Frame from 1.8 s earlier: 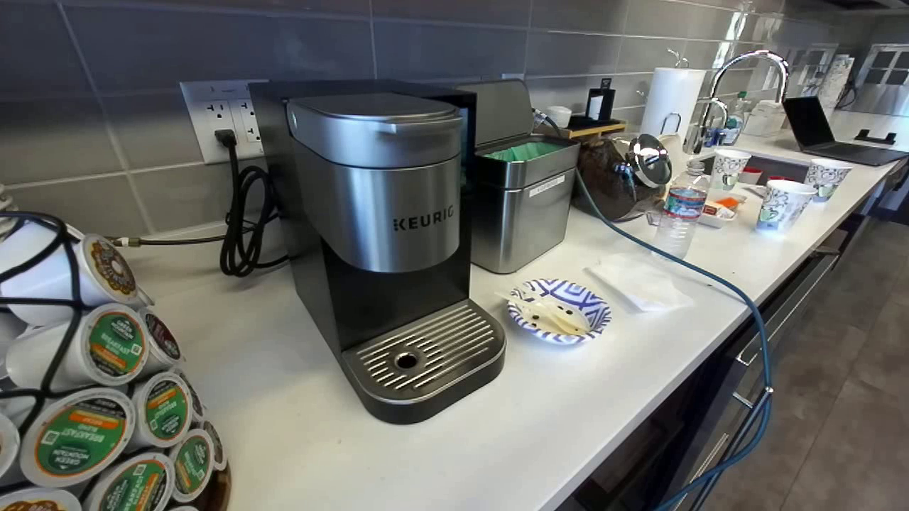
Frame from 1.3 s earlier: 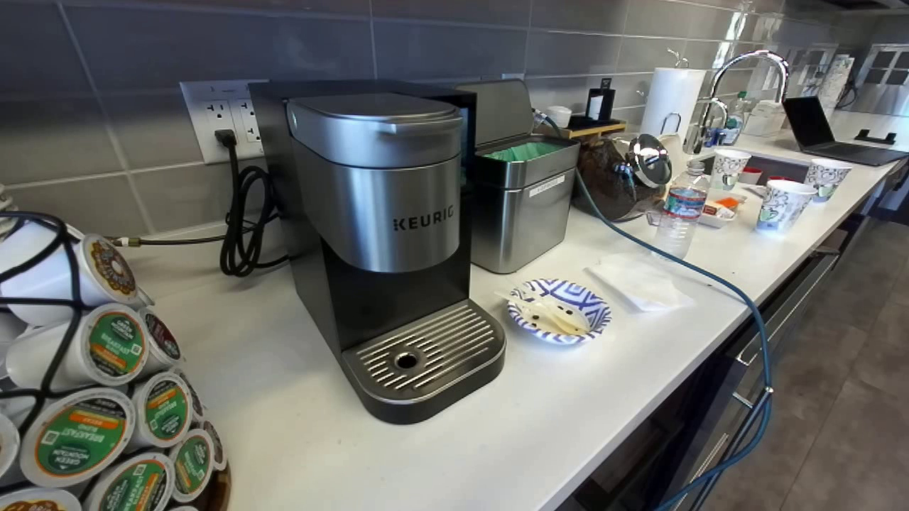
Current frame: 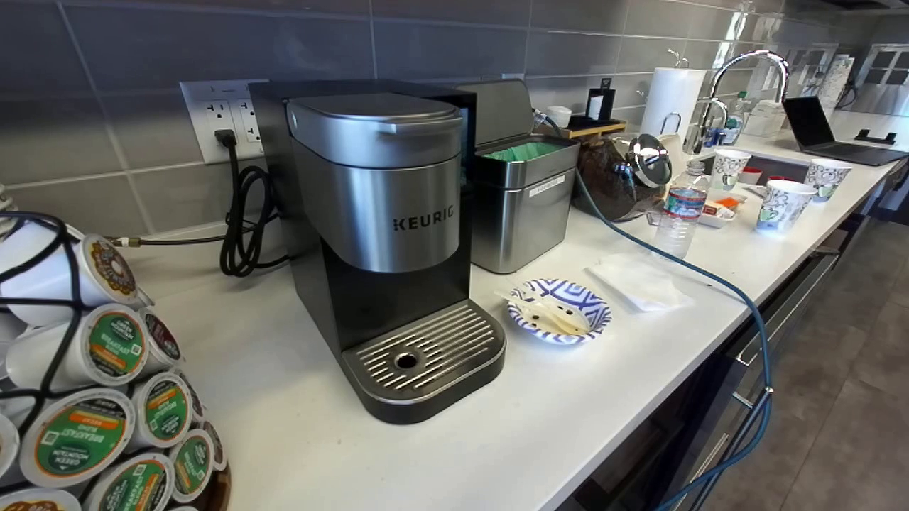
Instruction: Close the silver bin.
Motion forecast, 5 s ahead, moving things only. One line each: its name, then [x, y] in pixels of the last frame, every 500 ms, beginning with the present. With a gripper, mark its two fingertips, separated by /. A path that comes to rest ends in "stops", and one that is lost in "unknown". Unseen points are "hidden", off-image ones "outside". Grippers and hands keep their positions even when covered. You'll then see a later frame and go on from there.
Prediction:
black robot gripper: outside outside [789, 36]/[846, 24] [768, 29]/[824, 18] [698, 24]/[744, 17] [628, 19]/[665, 15] [573, 19]/[601, 18] [541, 28]/[560, 29] [510, 37]/[519, 40] [479, 39]/[482, 43] [456, 47]/[459, 52]

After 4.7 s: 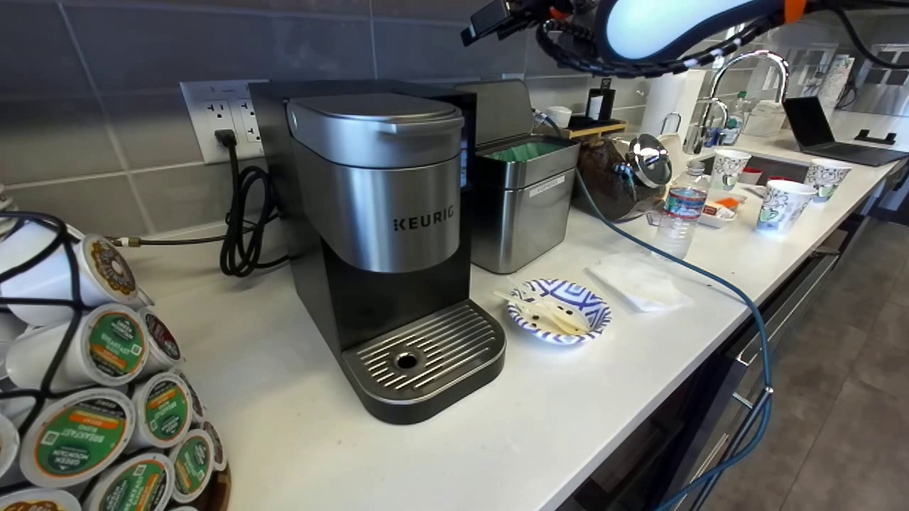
black robot gripper: [464, 37]/[467, 41] [450, 56]/[453, 60] [446, 67]/[450, 71] [447, 68]/[451, 72] [448, 69]/[452, 73] [448, 71]/[452, 75] [441, 76]/[446, 80] [436, 80]/[442, 84] [439, 87]/[445, 91] [462, 98]/[468, 102] [488, 103]/[494, 107]

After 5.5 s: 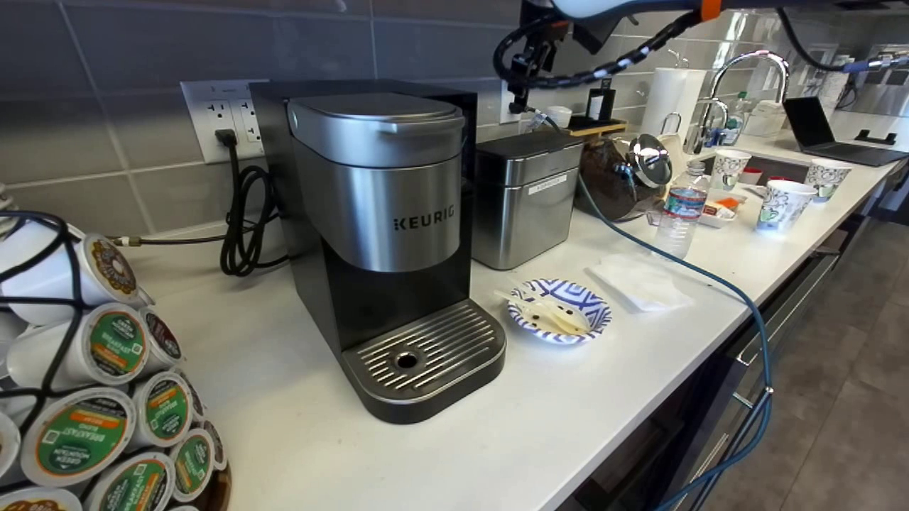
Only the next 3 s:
black robot gripper: [513, 108]/[518, 111] [497, 90]/[502, 93] [493, 80]/[498, 82] [499, 71]/[505, 74] [514, 63]/[519, 67] [552, 60]/[558, 64] [603, 61]/[609, 65]

